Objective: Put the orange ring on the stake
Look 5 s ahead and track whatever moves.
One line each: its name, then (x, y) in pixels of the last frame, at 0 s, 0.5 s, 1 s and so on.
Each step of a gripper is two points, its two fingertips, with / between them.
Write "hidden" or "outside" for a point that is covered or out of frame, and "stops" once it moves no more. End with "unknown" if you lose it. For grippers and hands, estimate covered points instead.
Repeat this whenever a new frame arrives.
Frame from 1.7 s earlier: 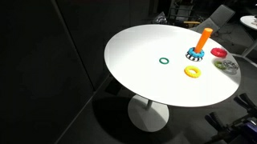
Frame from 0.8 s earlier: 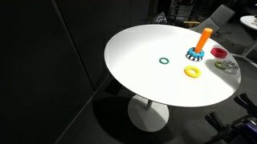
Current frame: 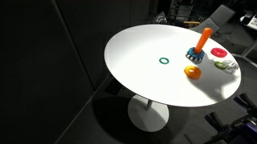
gripper: outside/(245, 24) (247, 32)/(233, 38) (244, 36)/(230, 42) (243, 38)/(229, 44) (233, 46)/(220, 51) (225, 53)/(212, 58) (223, 59)/(211, 64) (218, 63)/(206, 68) (212, 66)/(200, 71) (208, 67)/(197, 72) (205, 68)/(197, 71)

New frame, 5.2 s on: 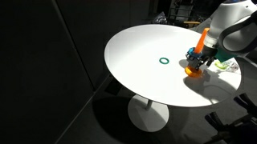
orange ring: (193, 72) (194, 71) (196, 70) (198, 59) (202, 45) (208, 32) (212, 25) (213, 25) (213, 26) (212, 29) (209, 32)
gripper: (207, 66)/(196, 71) (208, 66)/(196, 71) (202, 68)/(197, 70) (204, 58)/(201, 59) (208, 45)/(205, 46) (215, 32)/(211, 33) (219, 25)/(215, 25) (222, 23)/(218, 23) (221, 25)/(217, 26) (219, 29)/(215, 30) (221, 29)/(213, 30)

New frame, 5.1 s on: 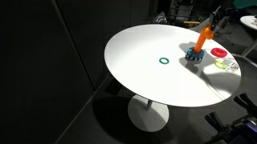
orange ring: (208, 32) (209, 32) (208, 31) (208, 31) (208, 30) (207, 31) (207, 31) (206, 33) (202, 40) (198, 48) (198, 49)
gripper: (222, 28)/(213, 30) (226, 26)/(210, 29) (227, 25)/(210, 28) (230, 23)/(213, 26) (232, 23)/(214, 26) (230, 25)/(213, 28) (229, 25)/(212, 27) (225, 23)/(208, 26) (222, 24)/(205, 27) (221, 25)/(205, 28) (225, 27)/(209, 31)

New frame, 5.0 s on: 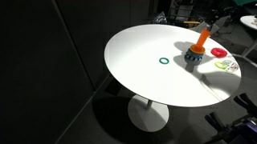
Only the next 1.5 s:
gripper: (225, 27)/(209, 31) (236, 25)/(221, 30) (253, 20)/(236, 26) outside/(247, 20)

